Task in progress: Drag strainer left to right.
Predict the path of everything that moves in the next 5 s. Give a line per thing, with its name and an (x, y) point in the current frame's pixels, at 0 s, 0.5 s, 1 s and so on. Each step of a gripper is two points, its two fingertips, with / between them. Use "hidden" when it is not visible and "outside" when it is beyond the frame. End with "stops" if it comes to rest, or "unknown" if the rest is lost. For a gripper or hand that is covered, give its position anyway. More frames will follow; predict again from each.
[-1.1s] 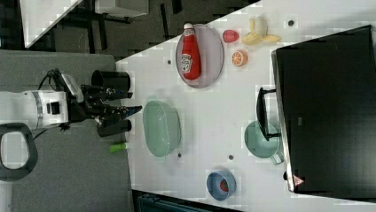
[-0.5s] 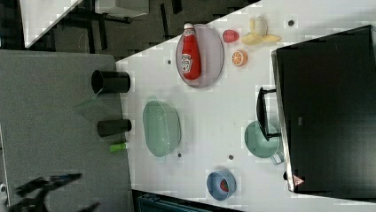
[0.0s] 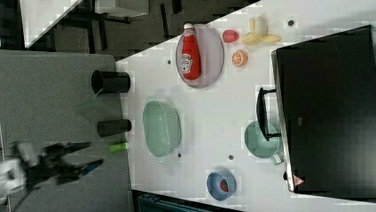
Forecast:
green oval strainer: (162, 128) (162, 128) (162, 128) (162, 129) (164, 130) (166, 130) (172, 129) (184, 127) (194, 126) (204, 124) (214, 122)
black robot gripper: (91, 143)/(103, 160) (120, 138)/(128, 157) (146, 134)/(150, 154) (162, 129)/(165, 150) (170, 125)/(173, 147) (174, 122)/(178, 144) (181, 119)/(184, 142) (192, 117)/(194, 141) (201, 115)/(203, 140) (212, 111)/(215, 137) (224, 109)/(227, 136)

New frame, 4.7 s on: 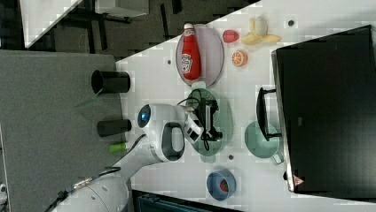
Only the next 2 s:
green oval strainer: (210, 122) (217, 122) (221, 122) stops
black robot gripper: (219, 108)/(222, 135) (228, 109)/(231, 137) (220, 110)/(224, 139) (184, 113)/(191, 142) (148, 117)/(158, 144)

